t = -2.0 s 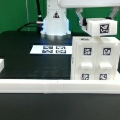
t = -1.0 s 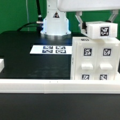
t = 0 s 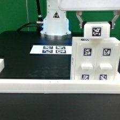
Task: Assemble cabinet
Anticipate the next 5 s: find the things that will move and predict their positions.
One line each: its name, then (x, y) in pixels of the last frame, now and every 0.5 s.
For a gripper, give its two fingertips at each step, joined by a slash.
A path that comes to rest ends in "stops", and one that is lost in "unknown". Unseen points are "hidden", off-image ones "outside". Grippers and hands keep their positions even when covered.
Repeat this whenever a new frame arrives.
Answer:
gripper: (86, 28)/(108, 28) (89, 28)/(108, 29) (92, 27)/(107, 30) (93, 26)/(110, 29) (93, 19)/(114, 21) (93, 21)/outside (91, 21)/outside (93, 21)/outside (94, 22)/(117, 18) (99, 23)/(107, 19) (101, 28)/(97, 23)

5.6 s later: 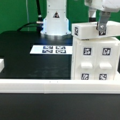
white rectangular cabinet top: (98, 30) (97, 30) (96, 30) (96, 30) (97, 31) (97, 31) (96, 31) (99, 32) stops
gripper: (100, 29)/(92, 24) (97, 28)/(92, 25) (93, 28)/(96, 25) (88, 28)/(100, 26) (86, 27)/(105, 27) (86, 27)/(107, 28) (87, 27)/(108, 29) (92, 28)/(110, 29) (95, 28)/(109, 29) (97, 28)/(107, 29) (98, 25)/(112, 26)

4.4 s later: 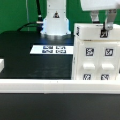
gripper: (97, 28)/(107, 29) (97, 26)/(112, 27) (99, 24)/(114, 25) (94, 24)/(119, 23) (92, 25)/outside (91, 25)/outside (92, 24)/(119, 22) (91, 25)/(113, 22) (95, 27)/(104, 23) (99, 27)/(97, 23) (98, 28)/(90, 23)

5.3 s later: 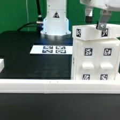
gripper: (100, 29)/(88, 23) (99, 32)/(89, 26) (96, 31)/(90, 27) (93, 31)/(92, 27) (90, 31)/(96, 27) (87, 30)/(101, 28) (86, 29)/(104, 29) (86, 29)/(107, 30) (88, 29)/(109, 31) (91, 29)/(110, 31) (95, 29)/(111, 32)

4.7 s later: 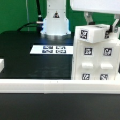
gripper: (93, 29)/(111, 32) (97, 30)/(110, 33) (101, 29)/(110, 33) (102, 24)/(114, 26) (103, 22)/(117, 23) (98, 22)/outside (94, 22)/outside (95, 23)/outside (97, 24)/(118, 21) (99, 25)/(107, 23) (102, 26)/(98, 24)

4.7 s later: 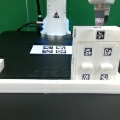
gripper: (100, 25)/(103, 23) (104, 26)/(95, 23) (101, 29)/(90, 25) (100, 31)/(90, 28) (97, 33)/(89, 29) (95, 33)/(89, 30) (91, 32)/(93, 29) (87, 30)/(100, 29) (86, 30)/(105, 30) (86, 30)/(108, 30) (89, 30)/(110, 31)

